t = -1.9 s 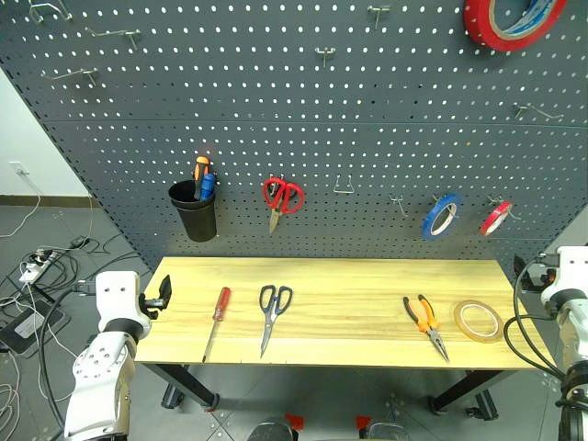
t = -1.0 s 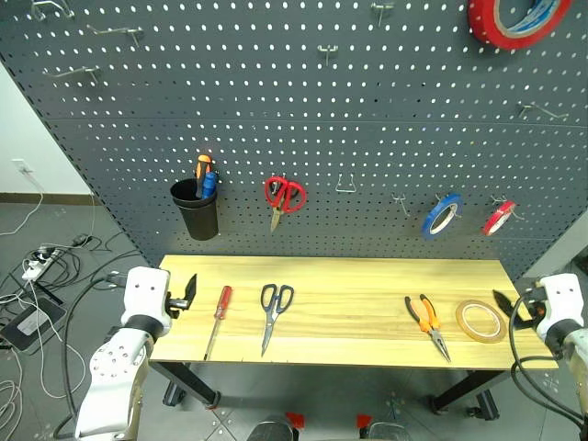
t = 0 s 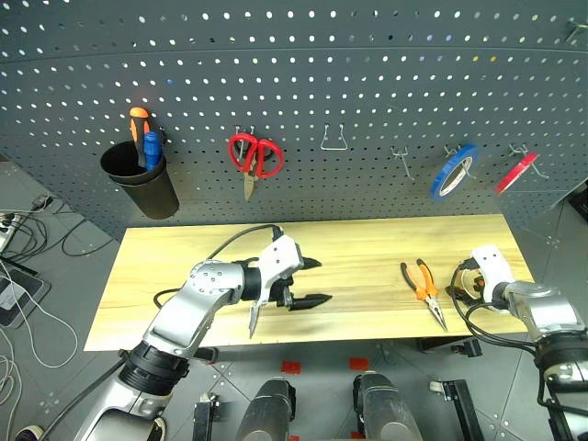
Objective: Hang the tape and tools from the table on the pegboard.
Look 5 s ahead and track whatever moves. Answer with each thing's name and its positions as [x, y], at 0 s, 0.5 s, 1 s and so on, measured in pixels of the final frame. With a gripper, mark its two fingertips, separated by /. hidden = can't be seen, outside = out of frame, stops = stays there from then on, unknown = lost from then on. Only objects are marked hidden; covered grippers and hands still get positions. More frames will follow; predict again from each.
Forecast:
yellow tape roll: [475, 284] [470, 282] [455, 253] [424, 202] [399, 179] [391, 168] stops
orange-handled pliers: [425, 291] [423, 290] [419, 287] [419, 286] [420, 287] [416, 286] [416, 286] [418, 284] [419, 280] stops
blue tape roll: [455, 173] [448, 173] [442, 169] [443, 167] [452, 166] [447, 166] stops
left gripper: [333, 297]/[322, 265] [347, 311]/[343, 274] [342, 280]/[330, 247] [335, 256]/[317, 224] [327, 251]/[309, 221] [306, 277]/[296, 244] [307, 283]/[298, 249] [308, 286]/[299, 253] stops
right gripper: [447, 289]/[481, 281] [449, 288]/[471, 282] [435, 264]/[448, 263] [401, 220]/[412, 217] [377, 215]/[400, 209] [387, 284]/[426, 277] [397, 282]/[432, 277] [402, 275]/[435, 271] [406, 266]/[435, 261] [409, 272]/[436, 264] [413, 281]/[432, 276]

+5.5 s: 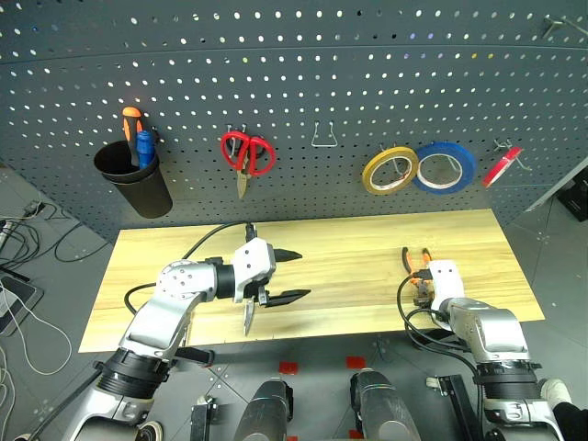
orange-handled pliers: [419, 278] [416, 278] [415, 278] [412, 276] [411, 274] [394, 250] [350, 192] [308, 112] [316, 119] [324, 127] [330, 131]
left gripper: [311, 290]/[303, 256] [309, 287]/[299, 253] [302, 278]/[292, 246] [301, 279]/[292, 247] [302, 281]/[293, 249] [292, 273]/[279, 243] [265, 249]/[241, 227] [250, 222]/[219, 205] [260, 227]/[227, 211] [270, 232]/[236, 218] [267, 261]/[230, 251]
right gripper: [417, 289]/[428, 289] [416, 287]/[428, 286] [402, 273]/[428, 271] [398, 269]/[426, 266] [401, 272]/[423, 270] [387, 256]/[404, 253] [339, 204]/[362, 198] [294, 134]/[327, 124] [304, 156]/[340, 144] [315, 177]/[352, 165] [313, 241]/[342, 219]

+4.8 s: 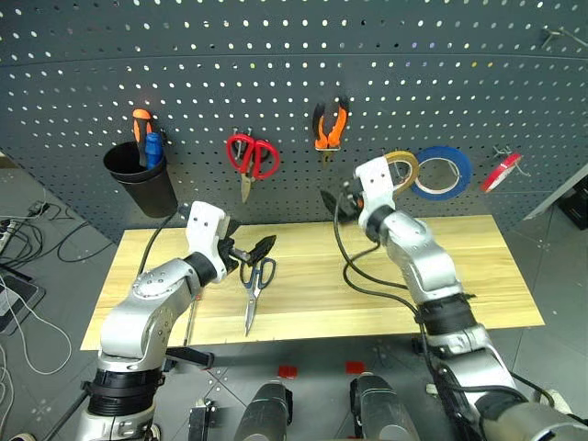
yellow tape roll: [392, 174] [392, 175] [390, 175] [391, 175] [395, 175] [393, 175] [391, 175] [391, 175] [390, 173] [395, 166] [393, 159]
orange-handled pliers: [329, 131] [332, 132] [334, 132] [333, 133] [334, 133] [334, 132] [334, 132] [332, 132] [331, 129] [331, 120] [326, 112]
blue-handled scissors: [254, 289] [256, 289] [256, 288] [252, 287] [259, 266] [259, 216] [255, 186] [254, 175] [254, 169] [248, 161] [239, 155]
red-handled screwdriver: [195, 300] [197, 298] [197, 298] [197, 298] [198, 298] [198, 298] [197, 298] [197, 298] [196, 298] [192, 293] [186, 291]
blue tape roll: [440, 173] [447, 174] [447, 174] [445, 174] [449, 175] [449, 175] [447, 174] [445, 174] [446, 172] [448, 165] [445, 157]
left gripper: [277, 235]/[241, 221] [261, 290]/[222, 284] [270, 301]/[235, 299] [256, 300]/[244, 298] [258, 278]/[250, 277] [257, 235]/[249, 232] [257, 213]/[239, 208] [258, 210]/[224, 205] [239, 238]/[198, 235] [209, 271]/[168, 270] [195, 283]/[169, 283]
right gripper: [321, 190]/[360, 177] [304, 295]/[323, 262] [300, 305]/[319, 270] [302, 304]/[321, 270] [310, 283]/[331, 246] [321, 258]/[343, 218] [321, 247]/[344, 206] [316, 244]/[339, 201] [299, 259]/[323, 218] [273, 283]/[299, 246] [265, 283]/[290, 245]

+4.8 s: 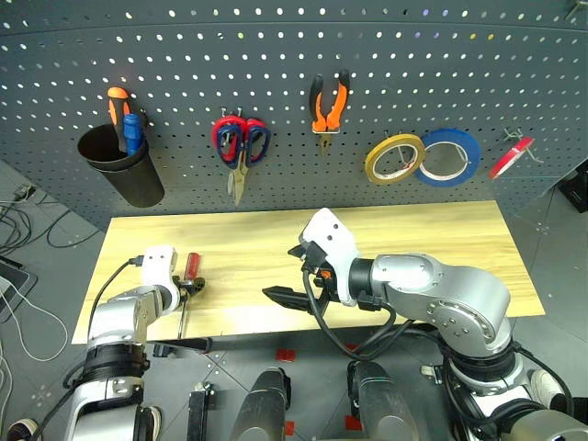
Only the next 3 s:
yellow tape roll: [395, 159] [390, 159] [384, 175] [391, 189] [391, 188] [387, 191] [386, 193]
orange-handled pliers: [327, 112] [324, 113] [326, 135] [333, 148] [325, 149] [319, 155] [317, 159]
blue-handled scissors: [240, 155] [238, 155] [249, 174] [257, 181] [252, 184] [248, 189] [247, 191]
red-handled screwdriver: [187, 290] [184, 292] [181, 238] [94, 87] [125, 110] [139, 159] [147, 180]
blue tape roll: [447, 157] [443, 157] [437, 175] [439, 188] [431, 187] [424, 190] [419, 192]
left gripper: [200, 283]/[162, 283] [188, 282]/[180, 282] [193, 231]/[178, 226] [104, 78]/[81, 74] [132, 98]/[117, 95] [124, 108]/[79, 102] [124, 115]/[66, 108]
right gripper: [262, 290]/[287, 252] [269, 273]/[295, 234] [277, 236]/[301, 185] [279, 210]/[302, 152] [266, 213]/[288, 150] [266, 220]/[285, 158] [268, 220]/[288, 160]

